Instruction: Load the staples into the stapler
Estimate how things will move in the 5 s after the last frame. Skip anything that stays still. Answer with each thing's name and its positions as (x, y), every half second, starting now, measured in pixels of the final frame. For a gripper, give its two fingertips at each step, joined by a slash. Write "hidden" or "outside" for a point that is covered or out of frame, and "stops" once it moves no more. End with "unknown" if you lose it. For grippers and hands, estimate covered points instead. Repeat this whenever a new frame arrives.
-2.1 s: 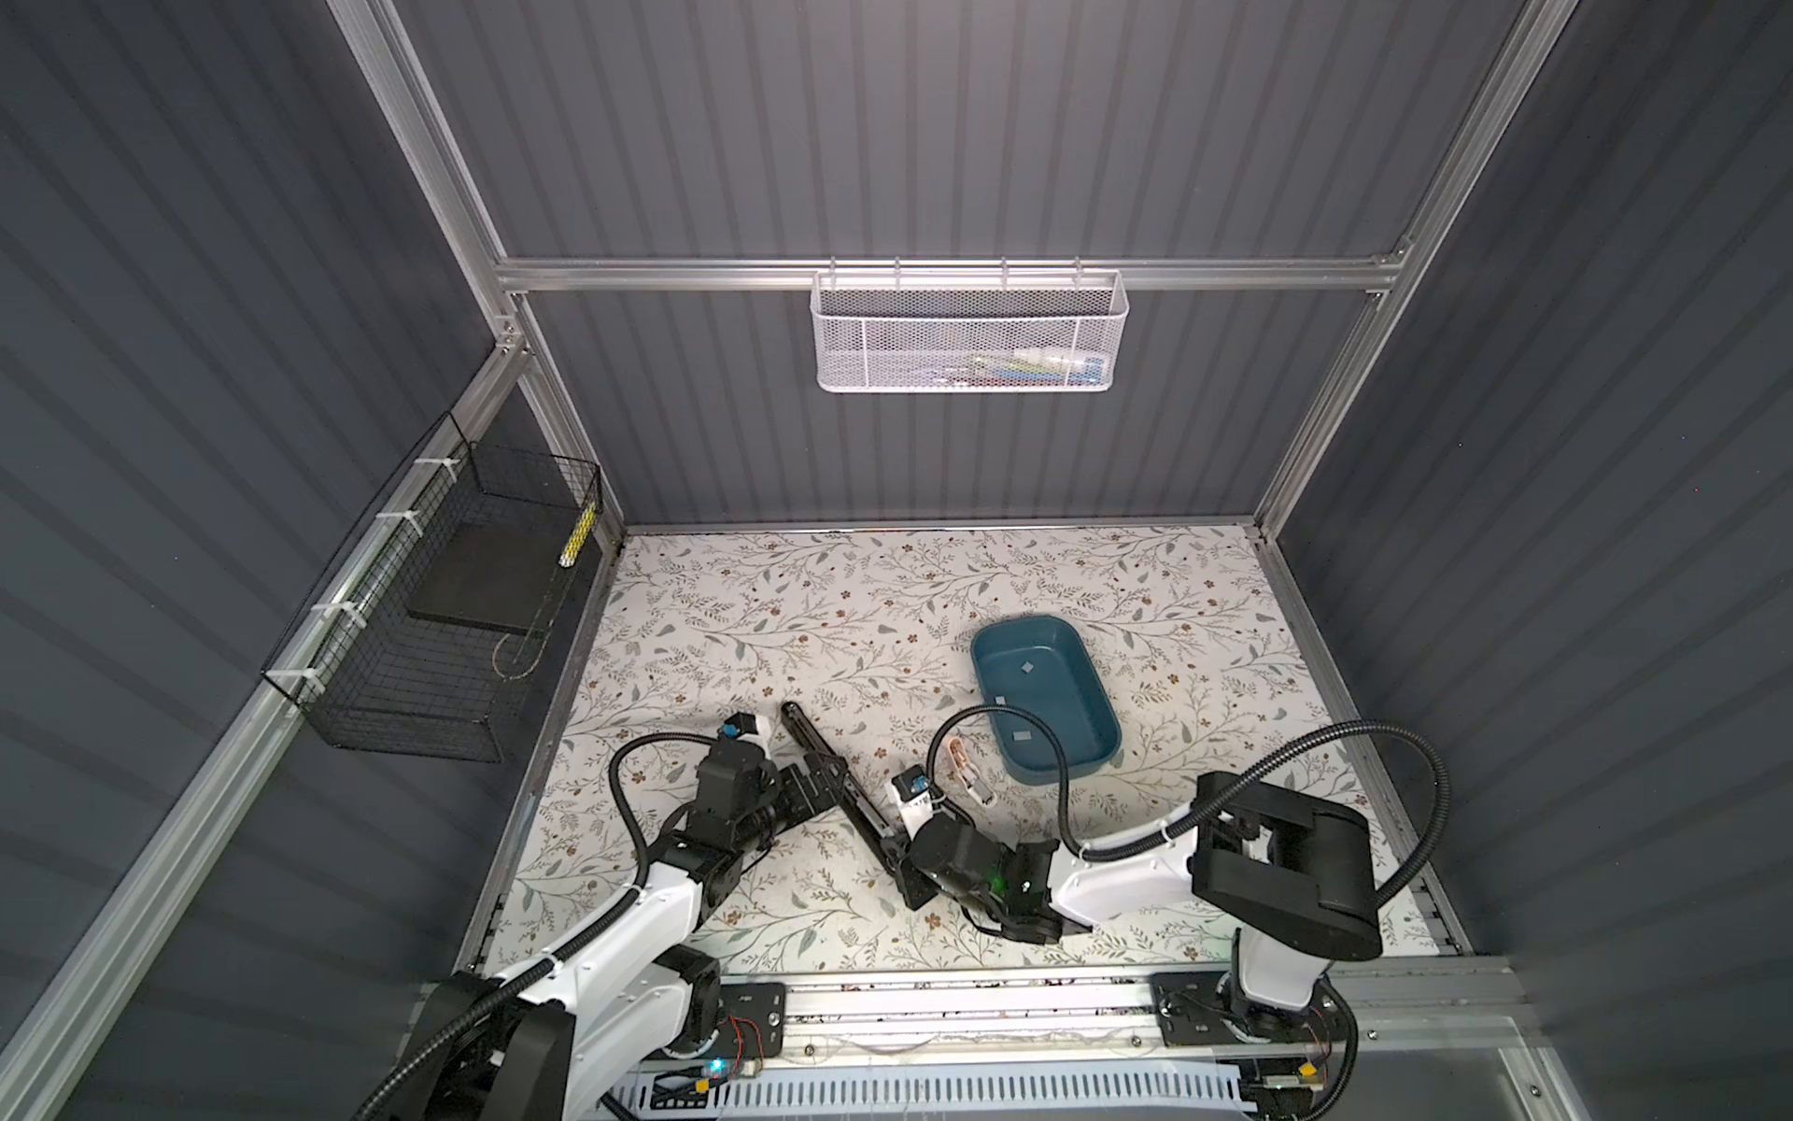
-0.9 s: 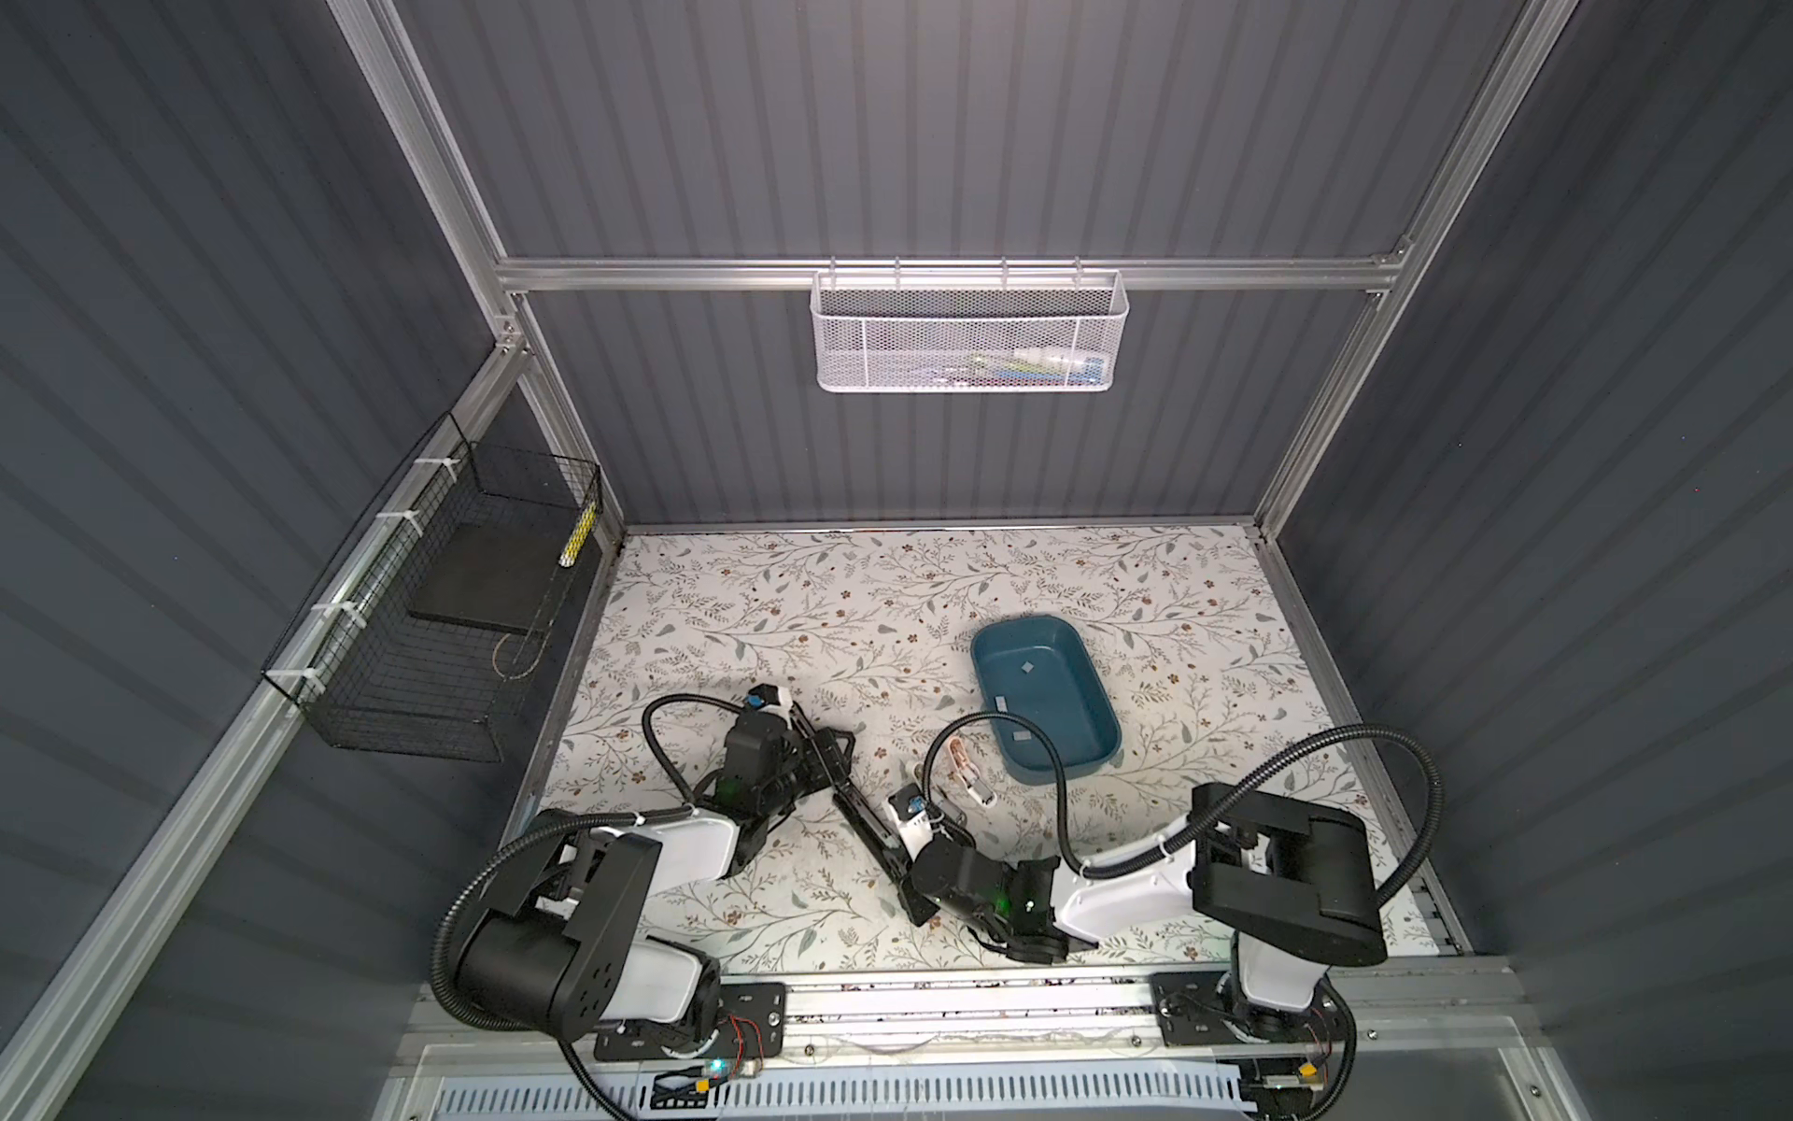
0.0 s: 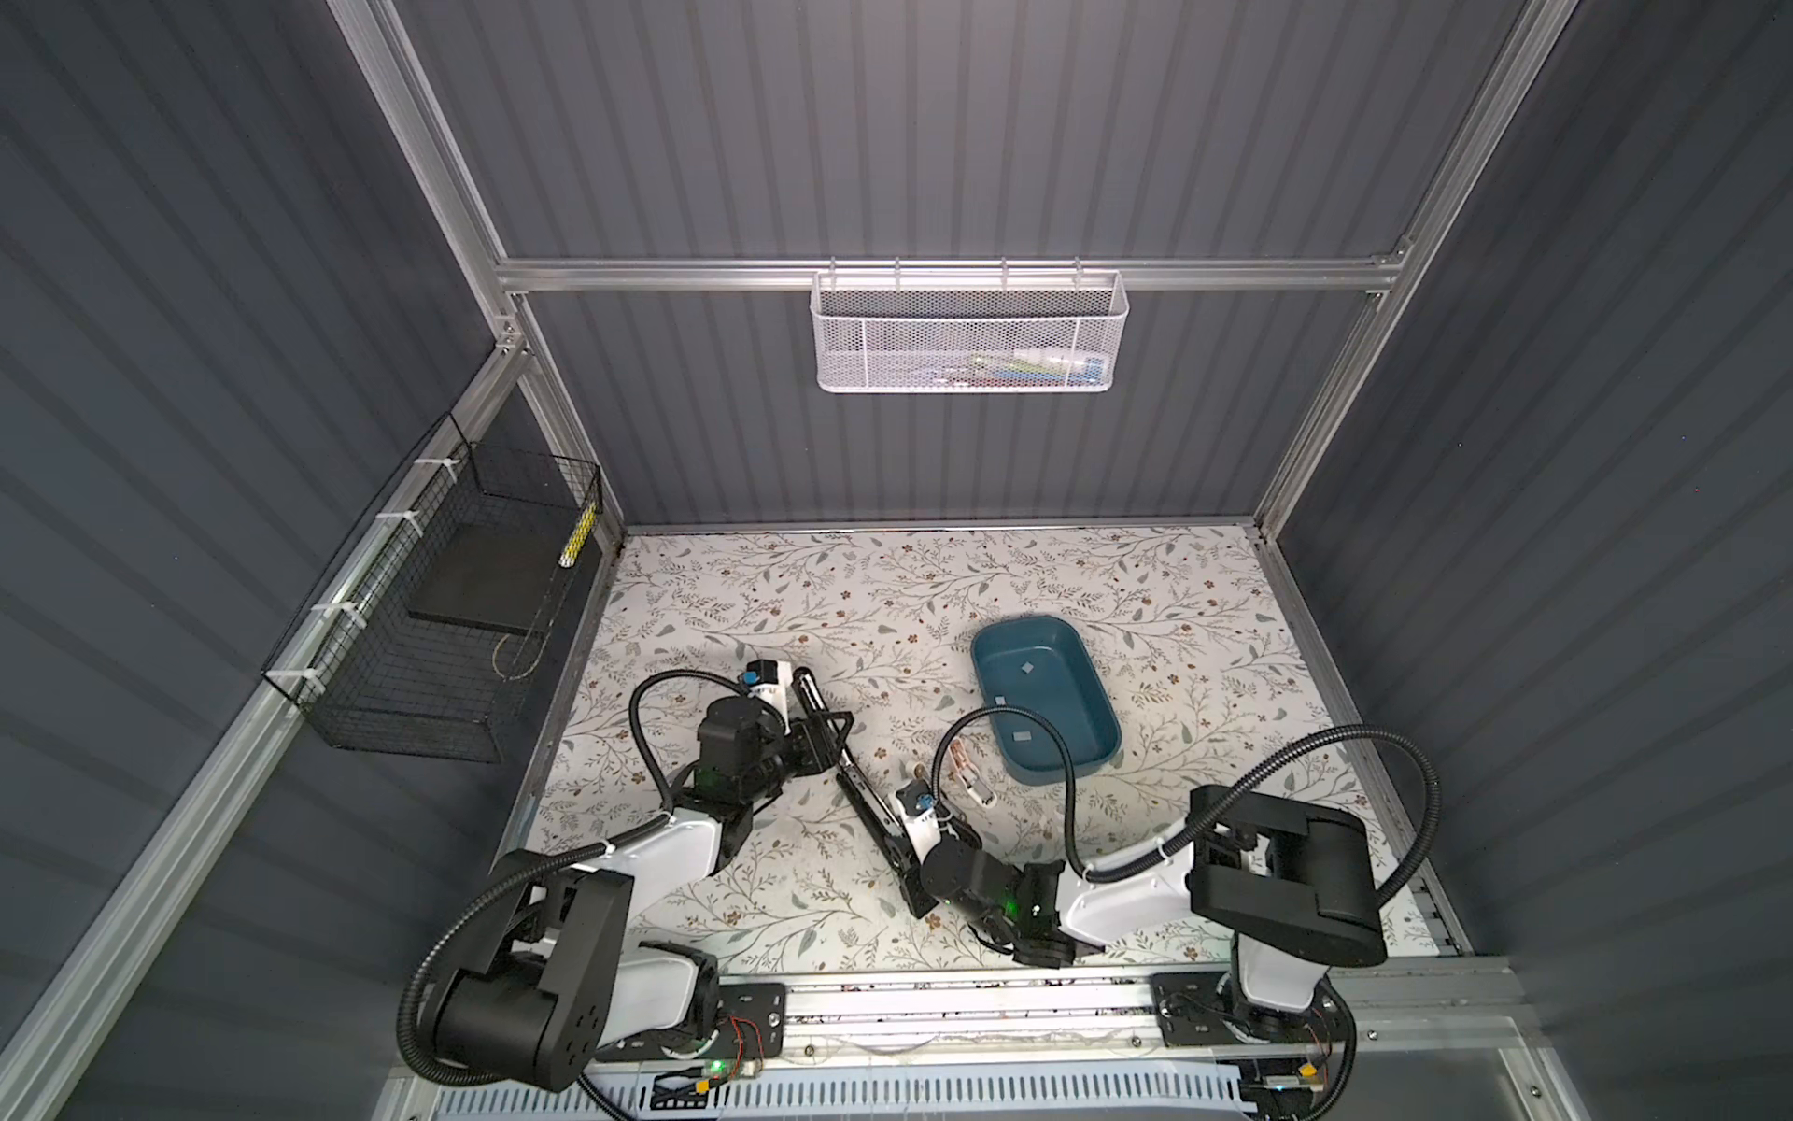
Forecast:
black stapler: (866, 802) (871, 813) (882, 835) (893, 852) (900, 864) stops
robot's left gripper: (819, 719)/(848, 714) (829, 724)/(849, 724) (845, 749)/(867, 758) (864, 764)/(894, 786) (868, 781)/(907, 813) (873, 793)/(924, 842) (883, 791)/(930, 847) (842, 776)/(904, 805) (822, 772)/(889, 790) (833, 791)/(898, 810) (835, 802)/(899, 820)

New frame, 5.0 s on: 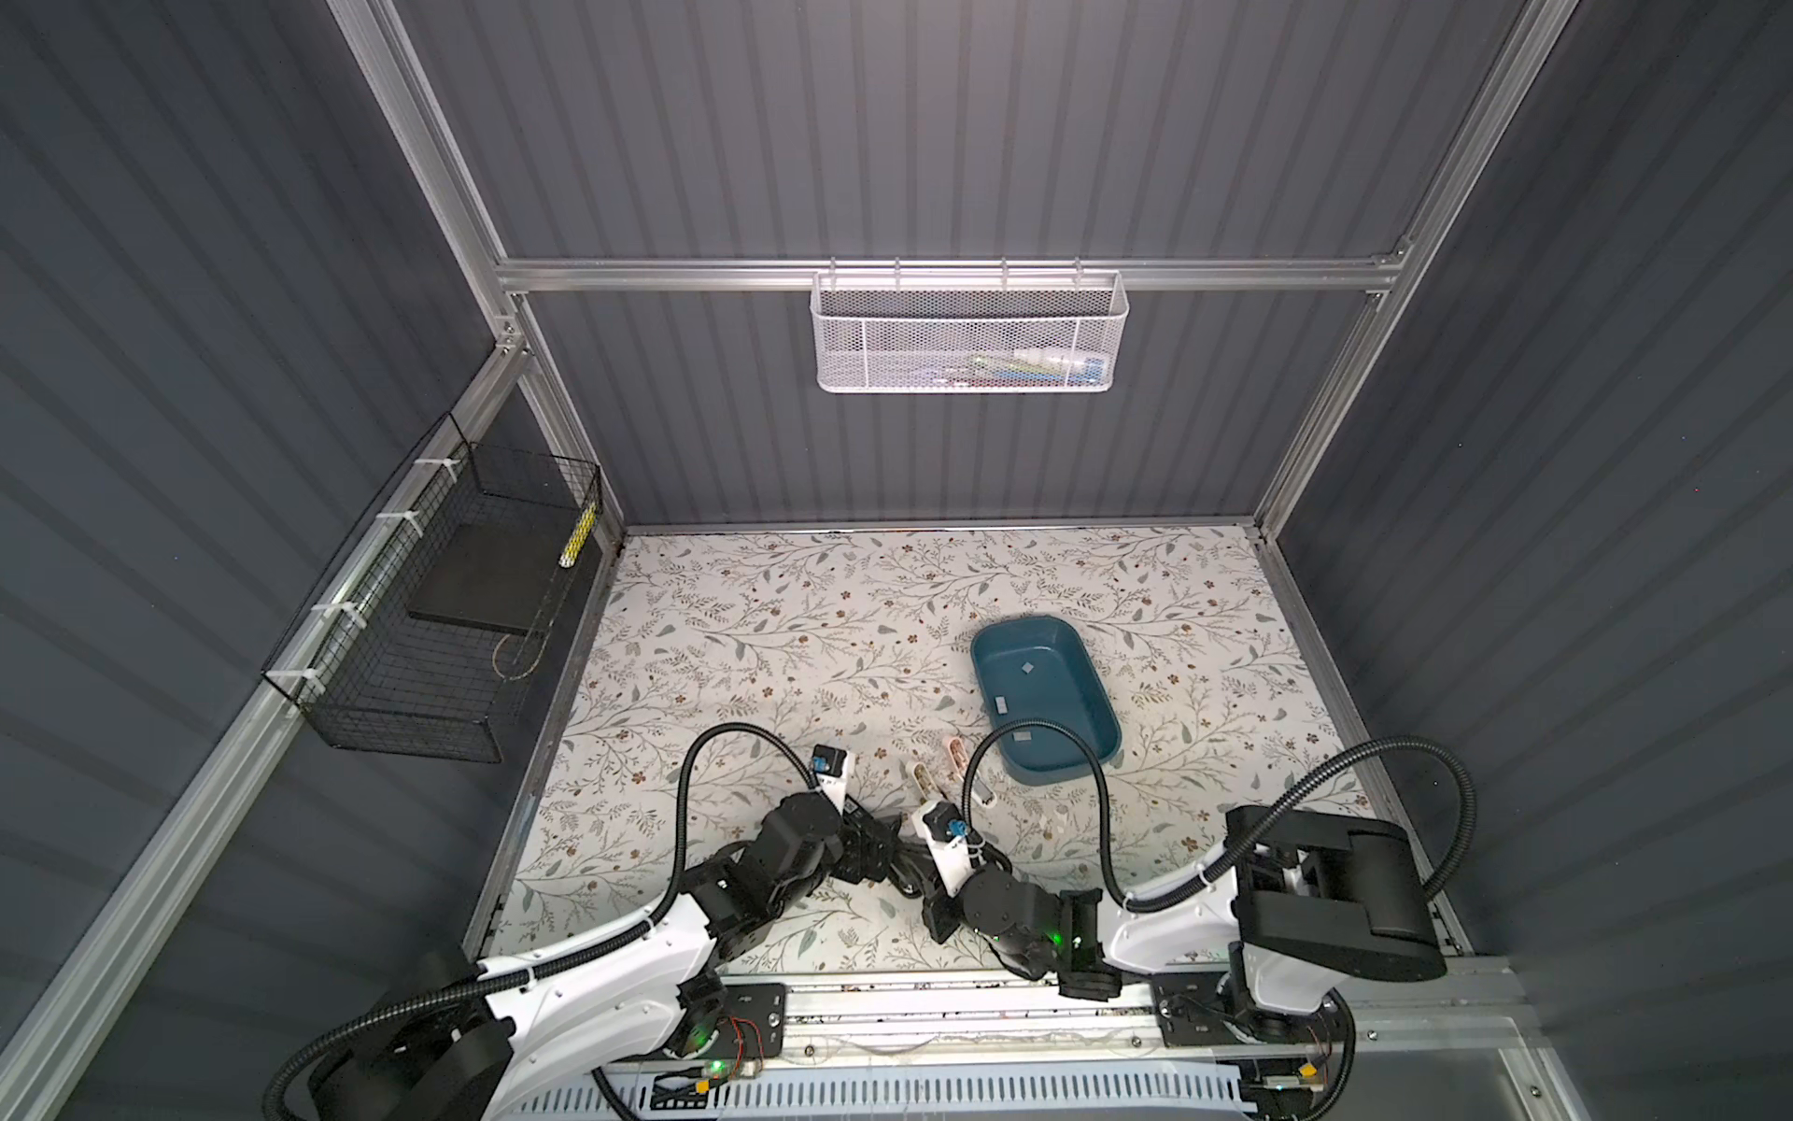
robot's left gripper: (835, 802)/(899, 821) (831, 805)/(894, 821) (830, 807)/(893, 823) (821, 767)/(890, 777) (799, 724)/(874, 735) (838, 731)/(907, 755) (863, 721)/(927, 740) (867, 731)/(930, 748) (865, 734)/(928, 751) (859, 743)/(923, 757) (849, 745)/(914, 756)
robot's right gripper: (899, 856)/(905, 851) (892, 860)/(897, 856) (890, 867)/(897, 861) (885, 868)/(917, 838) (899, 808)/(941, 777) (940, 789)/(982, 763) (954, 850)/(988, 819) (947, 837)/(980, 810) (938, 826)/(964, 805) (930, 823)/(948, 808) (929, 834)/(946, 820)

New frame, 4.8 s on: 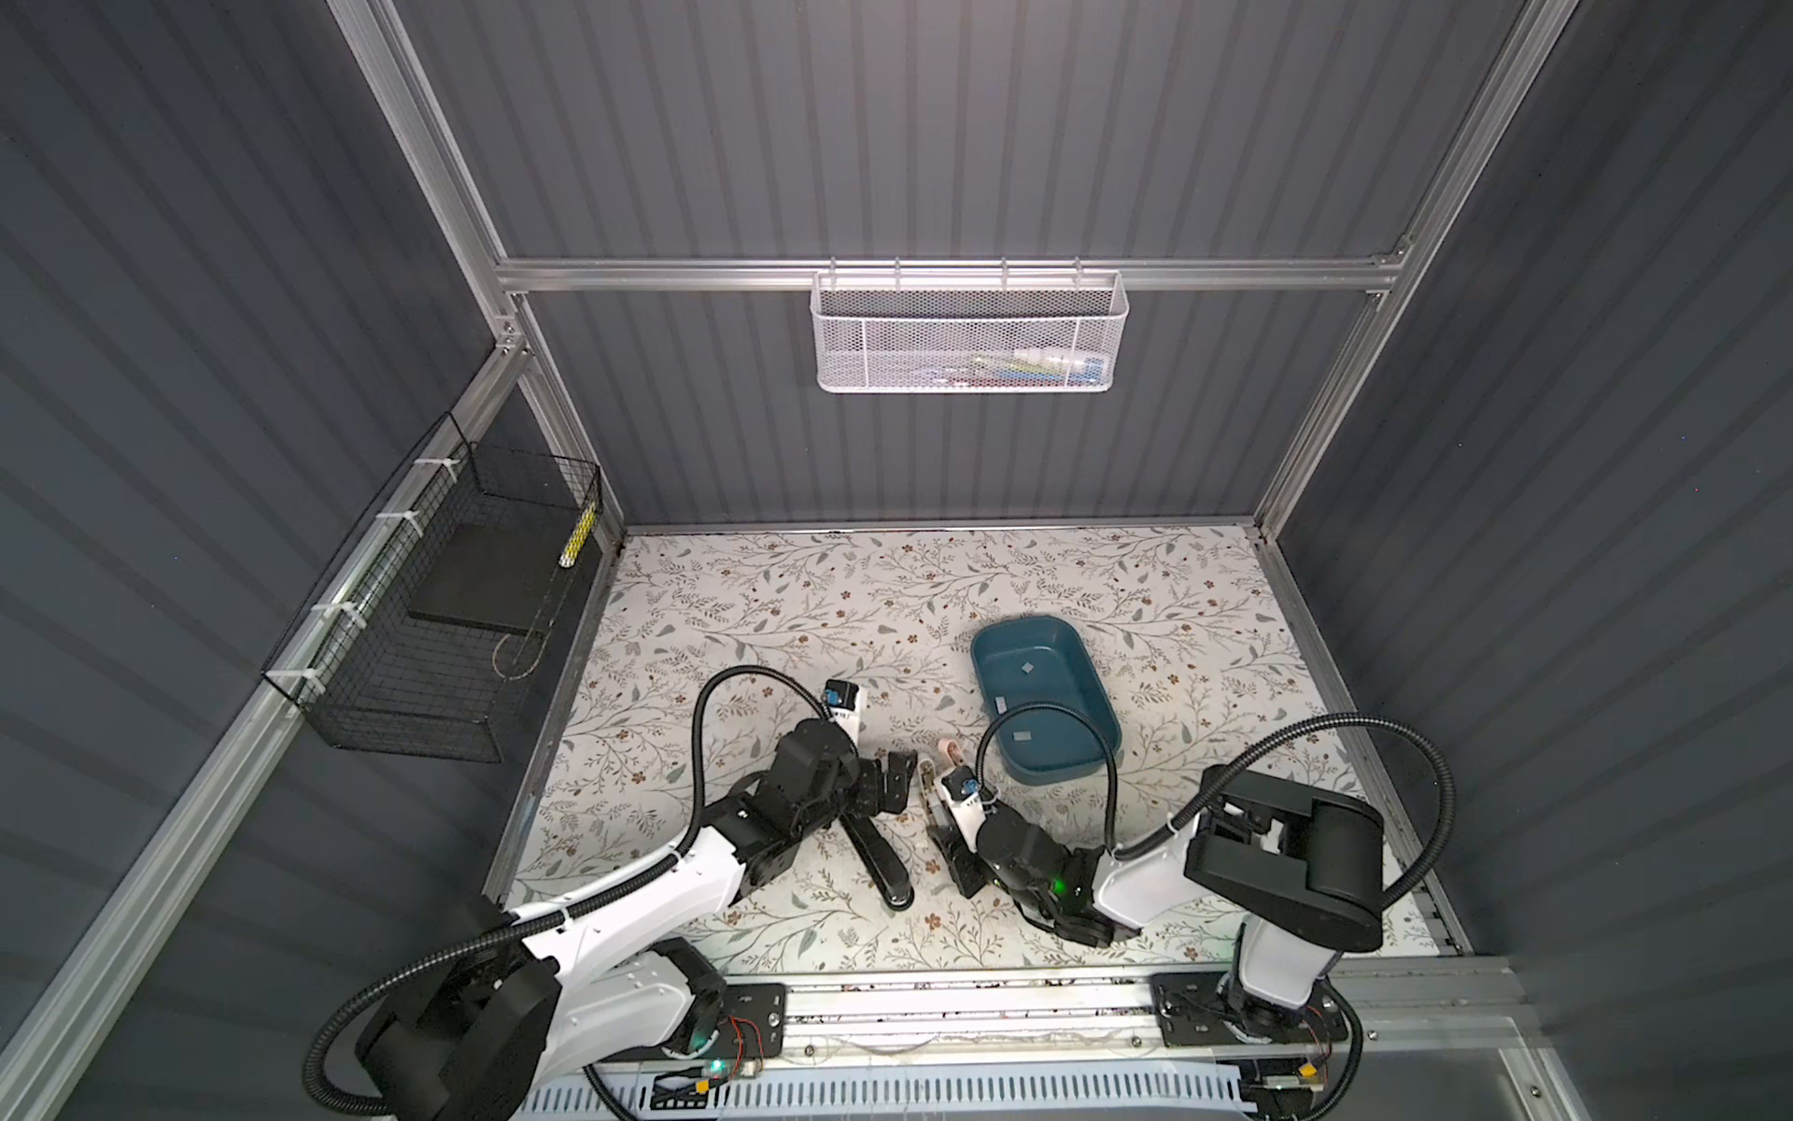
robot's left gripper: (849, 745)/(914, 757) (849, 745)/(914, 756) (877, 760)/(915, 767) (904, 759)/(931, 766) (920, 775)/(940, 784) (930, 792)/(955, 810) (935, 802)/(954, 817) (938, 797)/(948, 804) stops

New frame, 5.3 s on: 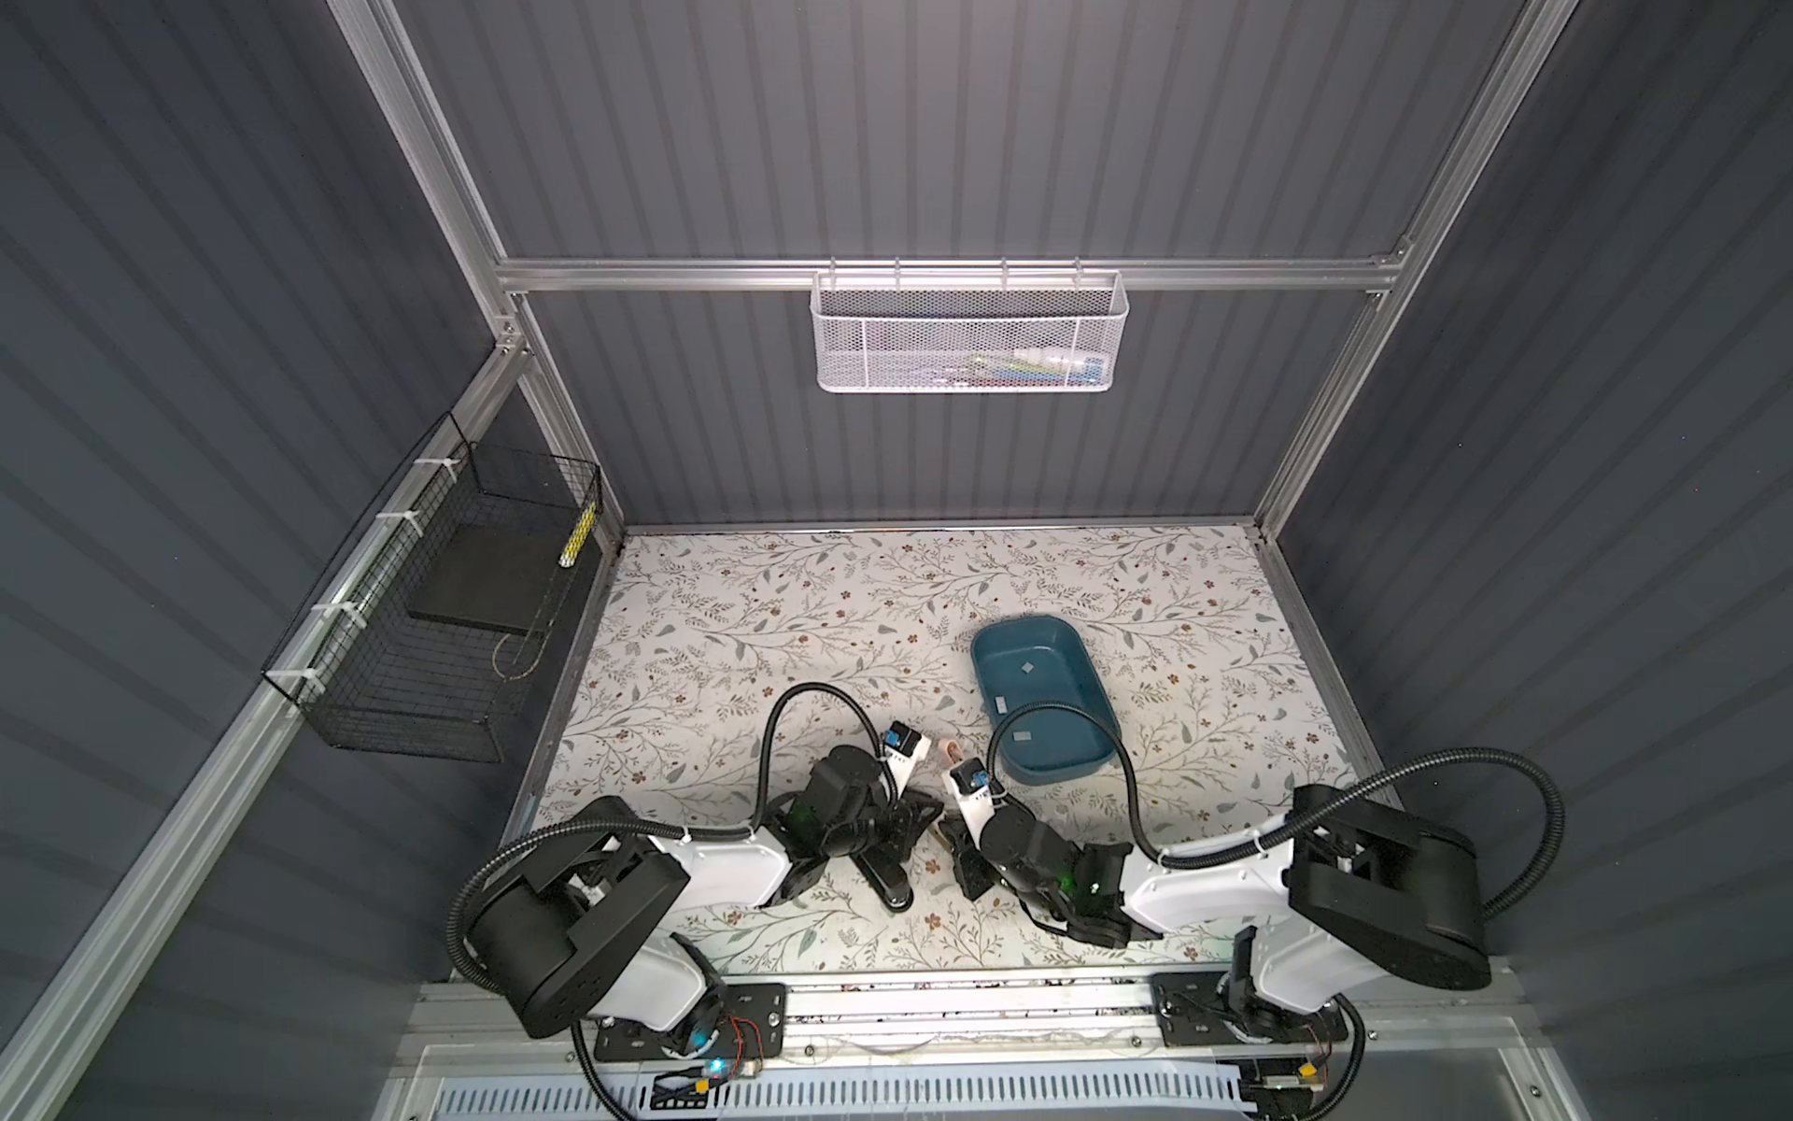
robot's left gripper: (931, 801)/(942, 808) (927, 799)/(939, 806) (918, 789)/(937, 802) (894, 762)/(925, 778) (888, 760)/(921, 777) (884, 757)/(918, 774) (877, 758)/(920, 777) (884, 749)/(934, 771) (884, 751)/(936, 773) (886, 752)/(938, 774) (885, 737)/(934, 751)
robot's right gripper: (940, 828)/(945, 824) (931, 839)/(937, 835) (943, 826)/(959, 815) (959, 825)/(995, 803) (940, 846)/(965, 827) (916, 861)/(938, 844) (966, 826)/(996, 810) (983, 819)/(1021, 802) (971, 801)/(1004, 786) (960, 806)/(985, 792) (963, 796)/(980, 787)

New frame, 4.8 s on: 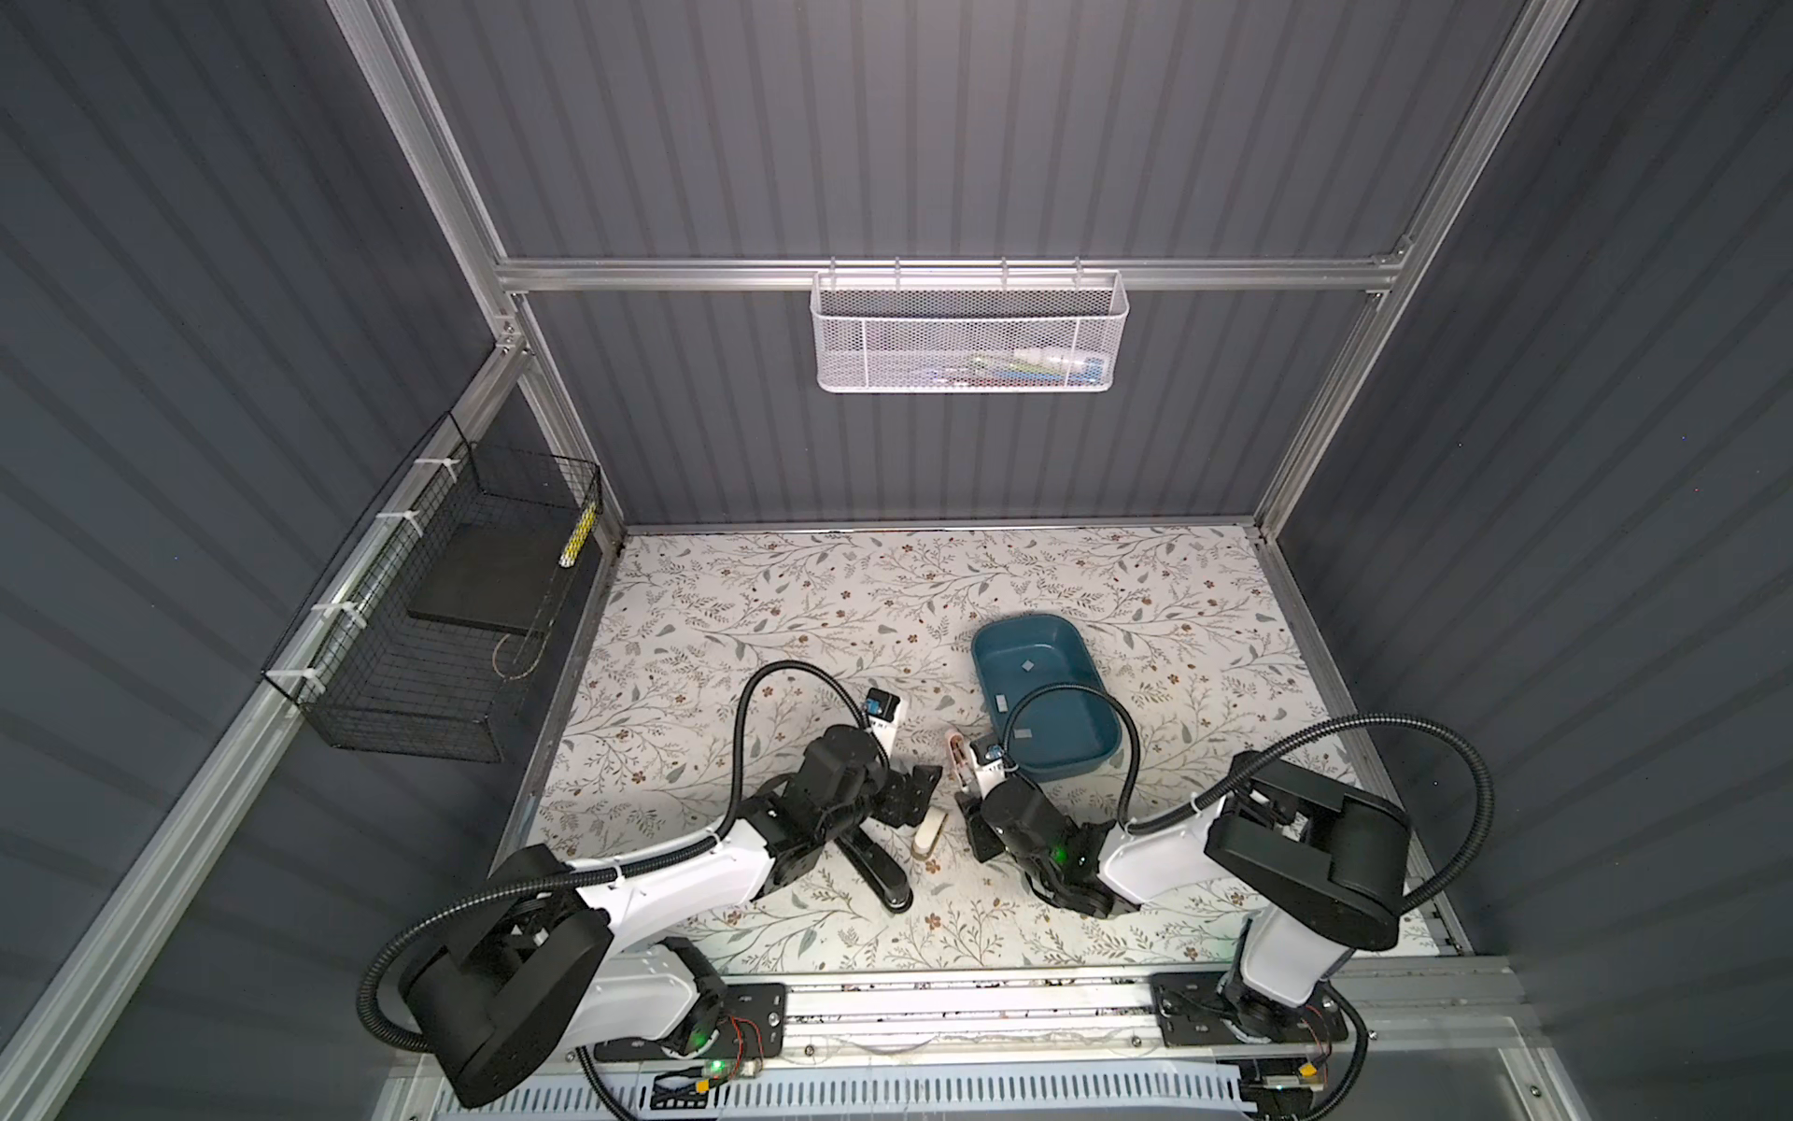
robot's left gripper: (888, 750)/(939, 771) (902, 742)/(944, 756) (920, 733)/(958, 750) (947, 741)/(972, 756) (960, 771)/(982, 791) (957, 777)/(977, 794) (953, 776)/(964, 784) stops

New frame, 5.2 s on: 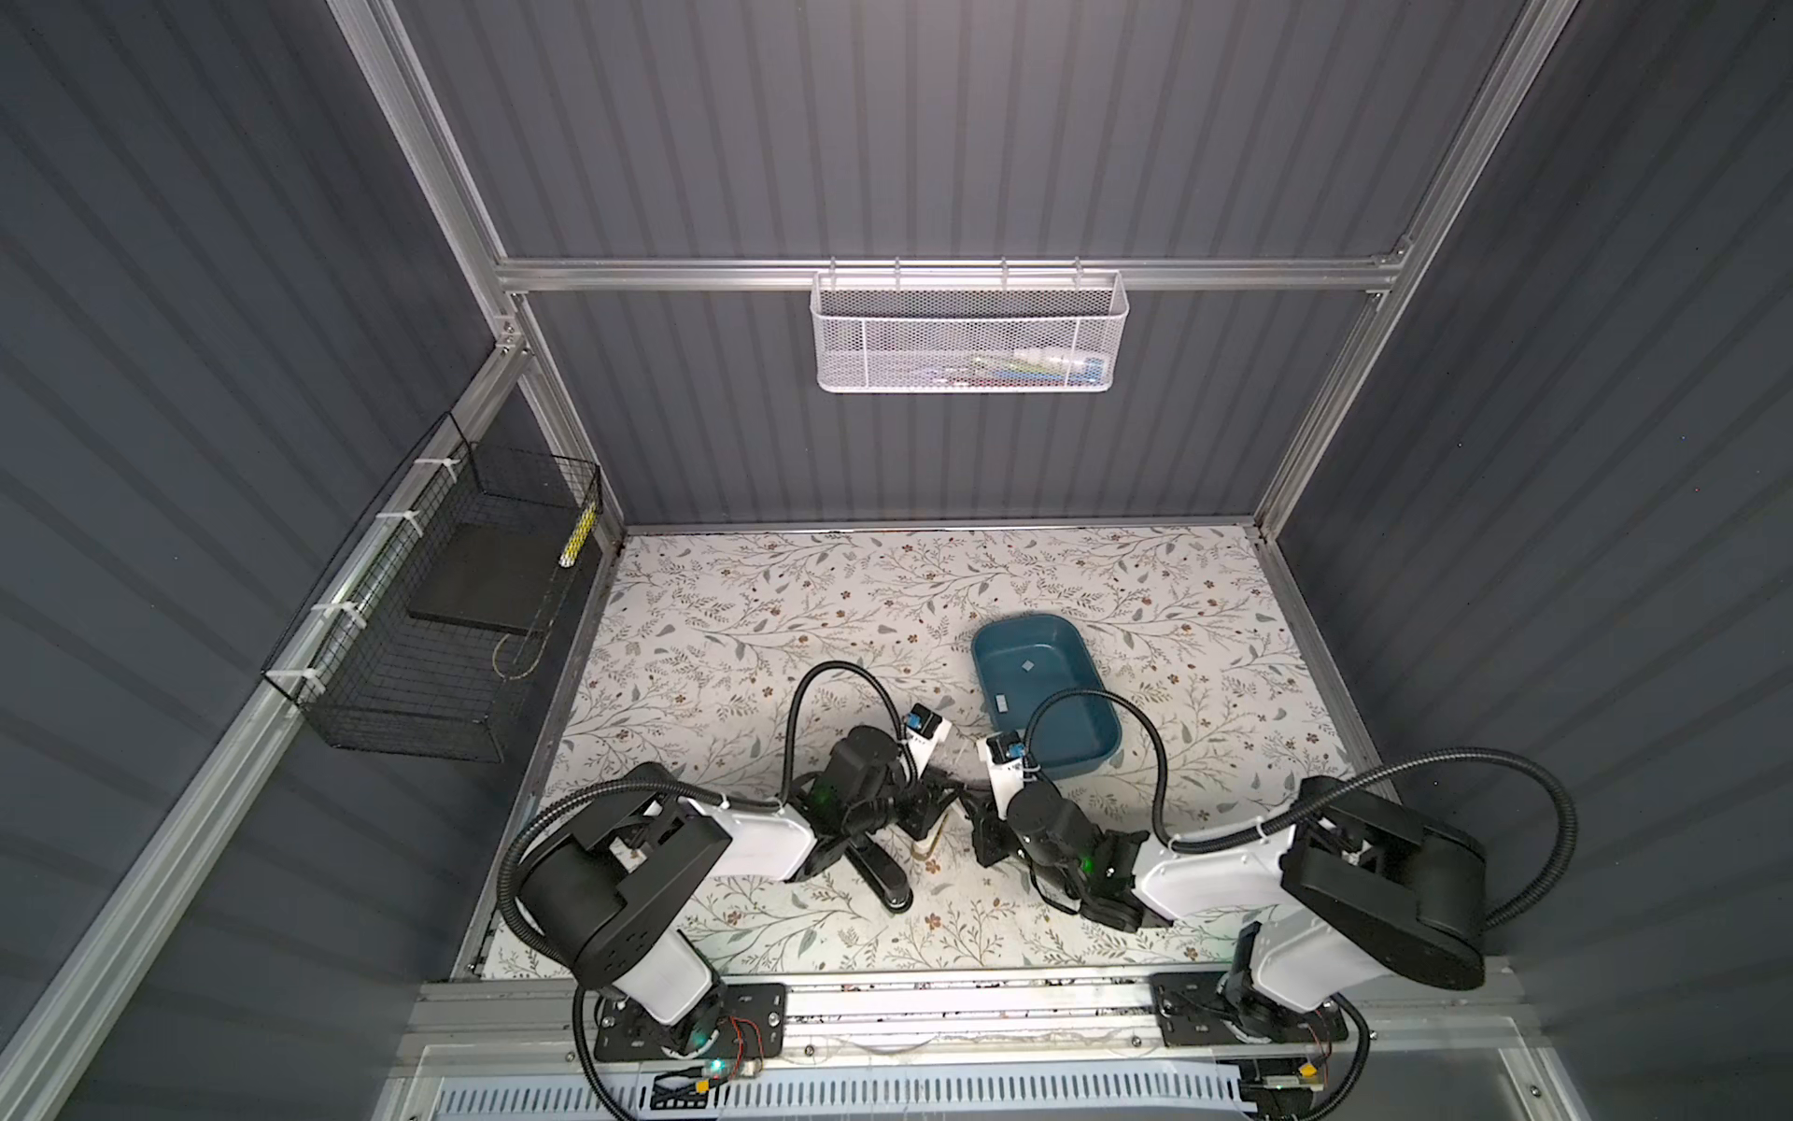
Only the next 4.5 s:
small pink stapler: (958, 793) (961, 796) (961, 796) hidden hidden hidden (955, 754) stops
robot's left gripper: (947, 776)/(962, 788) (875, 719)/(931, 739) (777, 760)/(850, 753) (754, 780)/(829, 769) (750, 760)/(827, 747) (710, 726)/(793, 718) (632, 722)/(709, 702) (677, 693)/(745, 684) (695, 682)/(761, 678) (698, 681)/(763, 677)
robot's right gripper: (959, 795)/(966, 791) (955, 794)/(988, 777) (957, 817)/(986, 800) (953, 789)/(969, 783) (938, 761)/(968, 754) (951, 708)/(1017, 697) (1183, 641)/(1262, 660) (1173, 668)/(1244, 679) stops

